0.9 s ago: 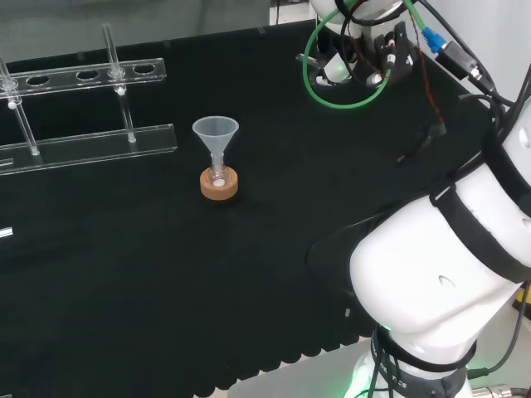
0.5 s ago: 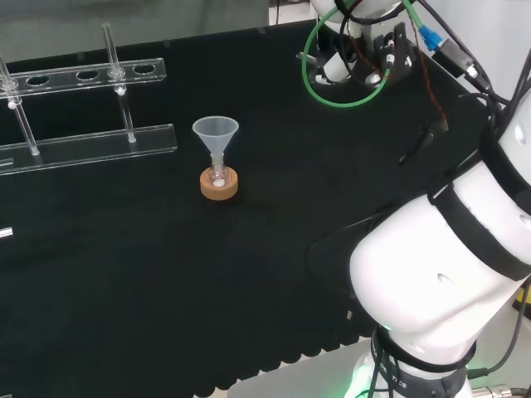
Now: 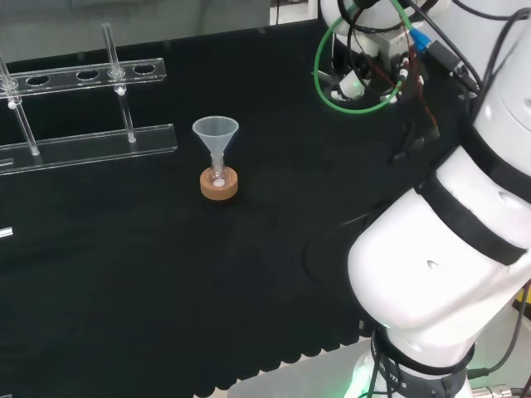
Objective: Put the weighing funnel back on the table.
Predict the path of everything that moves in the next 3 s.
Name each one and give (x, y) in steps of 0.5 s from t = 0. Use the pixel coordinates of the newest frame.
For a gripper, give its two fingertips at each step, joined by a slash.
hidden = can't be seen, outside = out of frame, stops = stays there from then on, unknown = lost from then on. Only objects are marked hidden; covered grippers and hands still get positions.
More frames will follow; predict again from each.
clear glass weighing funnel: (335, 80) (362, 95) (368, 114) (359, 136) (349, 158) (347, 158) (344, 157)
robot gripper: (332, 94)/(341, 75) (360, 108)/(369, 90) (365, 126)/(374, 108) (357, 147)/(365, 129) (348, 167)/(356, 150) (342, 152)/(350, 121) (337, 137)/(344, 93)

